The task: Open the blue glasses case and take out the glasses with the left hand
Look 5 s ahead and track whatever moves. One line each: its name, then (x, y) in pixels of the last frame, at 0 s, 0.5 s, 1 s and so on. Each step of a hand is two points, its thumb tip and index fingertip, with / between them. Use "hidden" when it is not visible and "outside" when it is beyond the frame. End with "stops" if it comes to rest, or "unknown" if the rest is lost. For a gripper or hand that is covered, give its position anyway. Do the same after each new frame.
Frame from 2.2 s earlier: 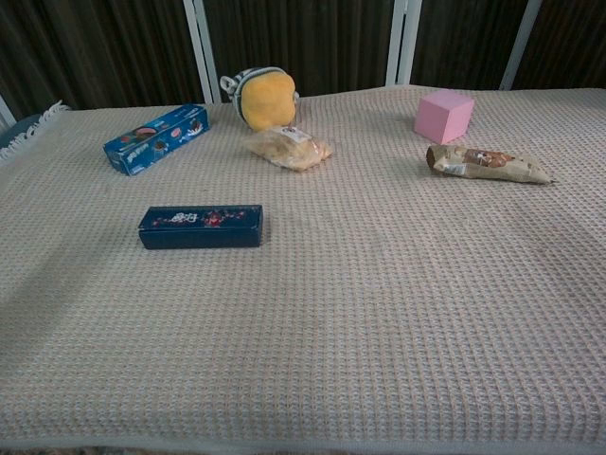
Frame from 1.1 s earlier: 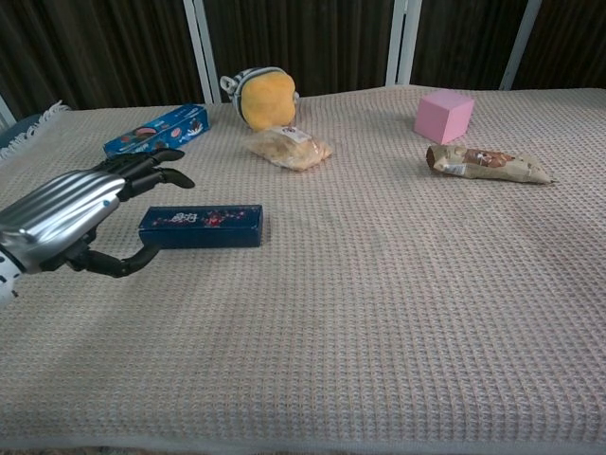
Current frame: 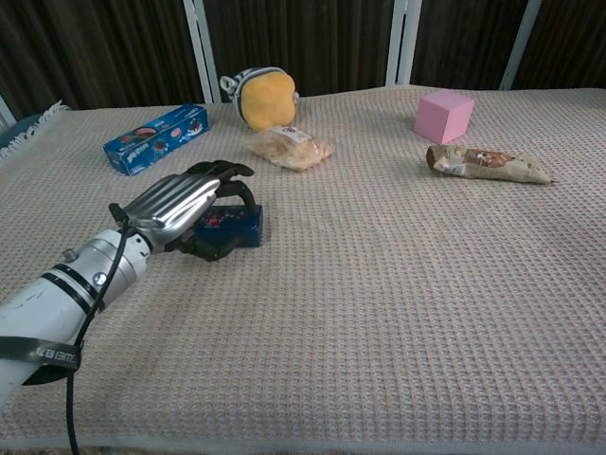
blue glasses case: (202, 227) (202, 227) (201, 225) (199, 221) (198, 217) (203, 217) (203, 217) (203, 217) (195, 221) (177, 228) (162, 252)
left robot hand: (238, 238)/(253, 213) (238, 234)/(249, 215) (236, 229)/(247, 214) (233, 211)/(242, 205) (232, 187)/(242, 182) (239, 171)/(258, 151) (177, 167)/(202, 180) (149, 192)/(171, 204) (134, 206)/(153, 218) (116, 224)/(132, 238) (106, 260)/(123, 280)

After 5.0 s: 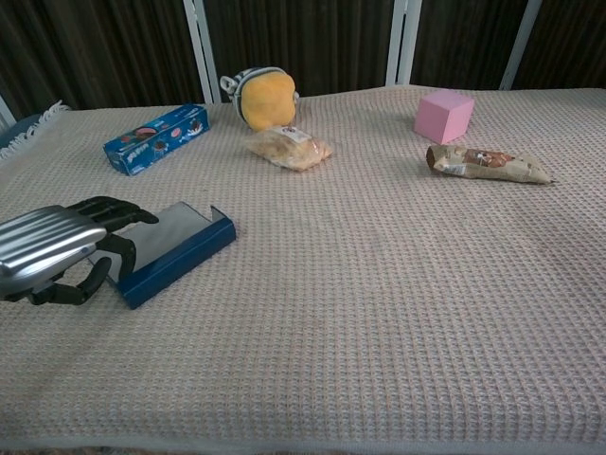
blue glasses case: (162, 252) (155, 273) (158, 292) (189, 296) (211, 282) (220, 276) stops
wire-framed glasses: hidden hidden (185, 276) (206, 266) (213, 253) stops
left robot hand: (106, 260)/(123, 280) (136, 285)/(158, 299) (176, 299)/(200, 307) (220, 275)/(246, 284) (232, 249)/(263, 259) (227, 235)/(251, 231) (216, 230)/(231, 204) (212, 236)/(224, 214) (212, 238)/(223, 222) stops

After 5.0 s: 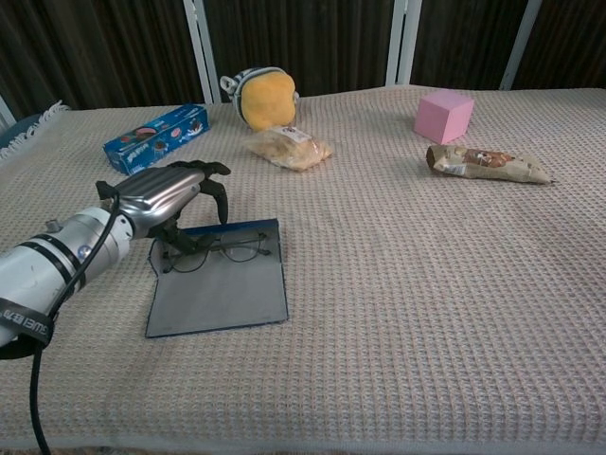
blue glasses case: (217, 277) (214, 264) (212, 246) (208, 231) (201, 218) (194, 213) stops
wire-framed glasses: (216, 252) (214, 238) (215, 227) (230, 252) (249, 286) stops
left robot hand: (213, 237)/(223, 223) (211, 224)/(223, 209) (210, 204)/(219, 188) (205, 187)/(213, 172) (198, 175)/(205, 161) (186, 180)/(194, 149) (189, 210)/(206, 153) (212, 248)/(239, 197) (238, 281)/(260, 239) (249, 281)/(263, 256) (250, 281)/(258, 271)

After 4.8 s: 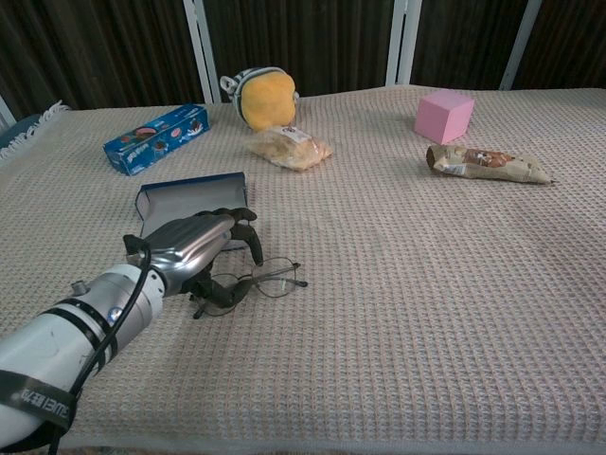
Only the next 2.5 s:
wire-framed glasses: (248, 286) (247, 288) (264, 275) (310, 286) (325, 297) (325, 297)
left robot hand: (250, 281)/(259, 264) (251, 281)/(256, 280) (263, 268)/(270, 271) (309, 279)/(319, 269) (306, 277)/(329, 217) (221, 238)/(253, 158)

